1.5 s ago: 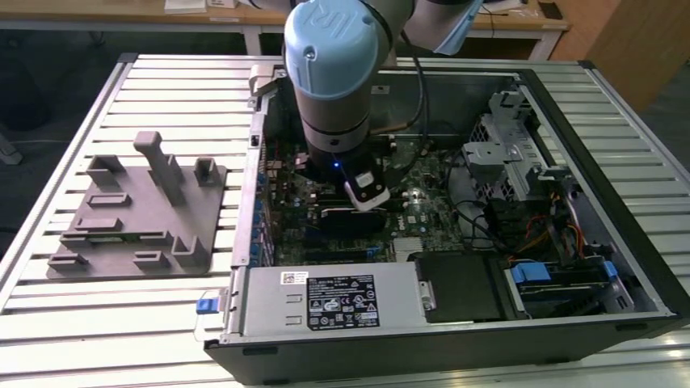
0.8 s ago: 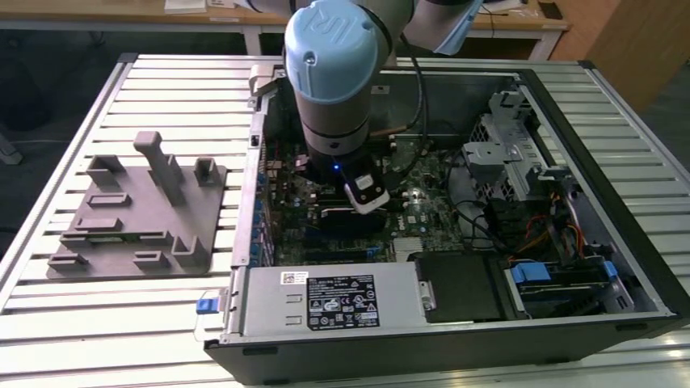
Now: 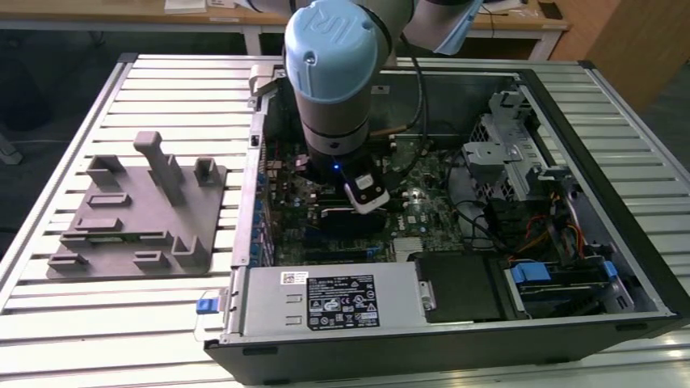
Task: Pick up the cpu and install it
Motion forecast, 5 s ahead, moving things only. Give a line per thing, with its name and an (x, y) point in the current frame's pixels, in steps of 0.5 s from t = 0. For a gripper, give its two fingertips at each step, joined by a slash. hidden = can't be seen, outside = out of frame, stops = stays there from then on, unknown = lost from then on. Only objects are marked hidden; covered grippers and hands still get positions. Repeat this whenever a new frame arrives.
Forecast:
gripper: (341, 193)/(340, 193) (341, 190)/(340, 190) (341, 187)/(341, 187) (341, 185)/(341, 185) (342, 185)/(341, 185) (345, 187)/(344, 187) (350, 185)/(350, 185) (356, 183)/(355, 183) (362, 182)/(361, 182) (365, 183)/(365, 183) (367, 180)/(367, 180)

